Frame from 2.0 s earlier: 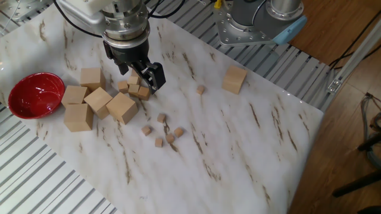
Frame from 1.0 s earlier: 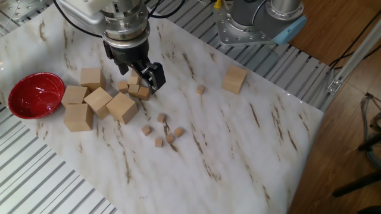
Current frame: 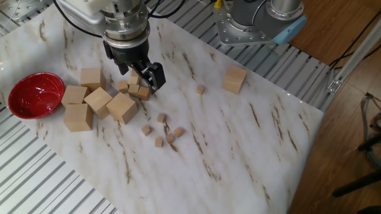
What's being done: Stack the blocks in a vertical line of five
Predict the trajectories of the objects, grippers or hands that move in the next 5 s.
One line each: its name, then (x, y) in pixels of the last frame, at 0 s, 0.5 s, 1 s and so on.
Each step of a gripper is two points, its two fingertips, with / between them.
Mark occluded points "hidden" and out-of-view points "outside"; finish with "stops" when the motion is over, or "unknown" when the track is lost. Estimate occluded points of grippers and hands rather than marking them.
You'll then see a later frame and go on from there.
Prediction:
gripper: (153, 89)/(127, 72) (144, 90)/(144, 90) (147, 95)/(147, 94) (148, 96)/(148, 96) (148, 97)/(148, 97) (148, 97)/(148, 96) (147, 98)/(147, 97) (147, 98)/(147, 97) (146, 97)/(146, 97) (144, 94)/(143, 94) (144, 94)/(143, 94)

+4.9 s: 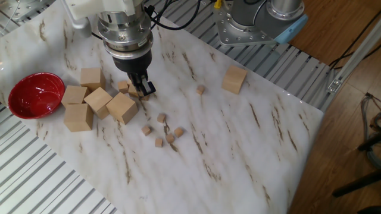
gripper: (143, 94)/(143, 94) (141, 93)/(141, 93) (127, 89)/(127, 89) (120, 80)/(119, 80) (114, 77)/(114, 77) (114, 77)/(113, 77) (114, 79)/(114, 78) (125, 84)/(125, 84) (134, 91)/(134, 91) (141, 98)/(141, 98) (143, 100)/(143, 100)

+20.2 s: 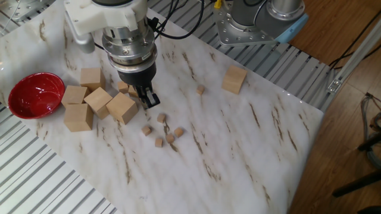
gripper: (148, 106)/(148, 106) (149, 109)/(149, 109) (148, 111)/(148, 111) (141, 116)/(141, 116) (143, 111)/(142, 111) (141, 109)/(141, 109) (138, 111)/(138, 111) (130, 106)/(129, 105) (126, 91)/(126, 90) (129, 91)/(128, 91) (127, 87)/(127, 87)

